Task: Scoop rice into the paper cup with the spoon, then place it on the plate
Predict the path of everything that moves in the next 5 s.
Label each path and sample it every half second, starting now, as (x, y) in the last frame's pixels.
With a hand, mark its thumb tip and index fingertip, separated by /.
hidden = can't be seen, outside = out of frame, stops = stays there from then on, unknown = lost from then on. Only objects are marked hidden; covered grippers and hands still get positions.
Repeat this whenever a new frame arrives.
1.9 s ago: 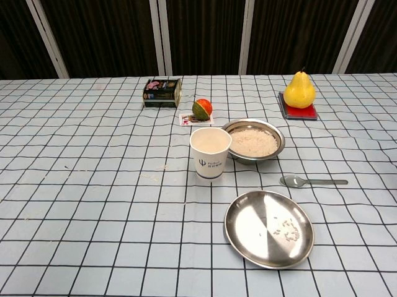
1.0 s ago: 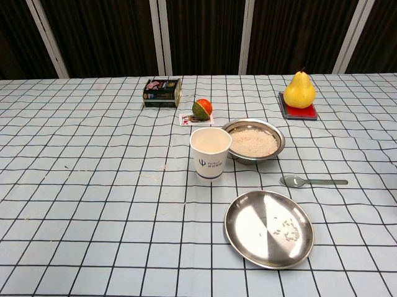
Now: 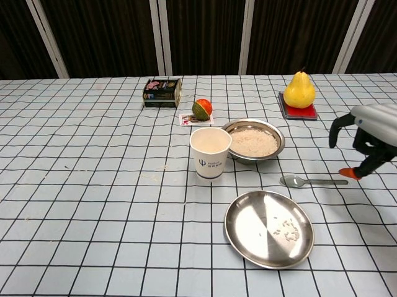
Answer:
clear plastic spoon: (311, 181) (311, 181) (311, 181) (311, 181) (311, 181) (311, 181) (311, 181) (311, 180) (313, 172) (324, 145) (338, 107)
five-fingered robot hand: (341, 171)/(332, 146) (327, 173)/(324, 159) (330, 180)/(327, 167) (332, 185)/(332, 174) (332, 185)/(334, 177) (334, 182)/(335, 174) (334, 184)/(331, 173) (334, 184)/(332, 178) (336, 177)/(336, 171) (348, 150)/(348, 144) (363, 109)/(363, 101)

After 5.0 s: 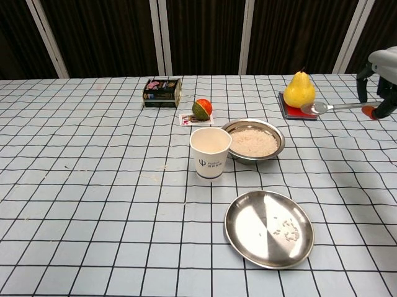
clear plastic spoon: (338, 107) (295, 115) (290, 117) (287, 123) (280, 129) (274, 137) (272, 139) (274, 135) (278, 134) (282, 129) (278, 123)
five-fingered robot hand: (363, 109)/(363, 101) (320, 113)/(319, 106) (312, 113)/(310, 106) (307, 117)/(304, 110) (300, 123)/(297, 116) (292, 133)/(290, 126) (291, 139)/(290, 130) (297, 132)/(295, 125) (303, 133)/(301, 125) (308, 128)/(306, 121) (304, 122)/(303, 114)

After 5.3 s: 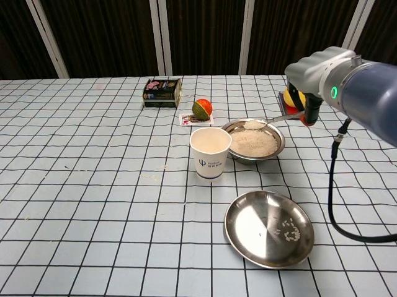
clear plastic spoon: (275, 119) (268, 118) (251, 127) (241, 131) (234, 128) (228, 128) (225, 125) (228, 118) (228, 114) (228, 109) (232, 110)
five-fingered robot hand: (302, 118)/(301, 110) (295, 116)/(294, 108) (278, 127)/(276, 119) (269, 130)/(266, 122) (261, 124)/(257, 116) (253, 123)/(249, 114) (249, 118)/(245, 110) (250, 111)/(246, 103) (251, 106)/(247, 98) (253, 100)/(248, 92) (255, 101)/(250, 93)

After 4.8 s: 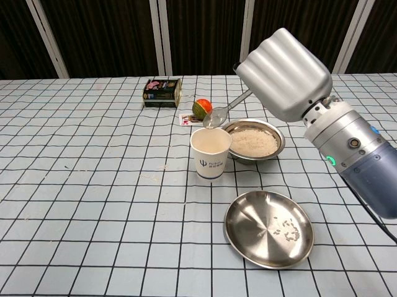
clear plastic spoon: (231, 106) (233, 116) (231, 117) (232, 123) (232, 119) (239, 113) (274, 123) (297, 163) (305, 202) (296, 208) (292, 217)
five-fingered robot hand: (256, 97)/(251, 89) (254, 107)/(249, 99) (251, 107)/(246, 99) (252, 113)/(246, 105) (254, 110)/(248, 101) (263, 104)/(259, 96) (299, 112)/(296, 104) (323, 153)/(318, 145) (329, 191)/(324, 183) (323, 192)/(312, 180) (349, 168)/(315, 135)

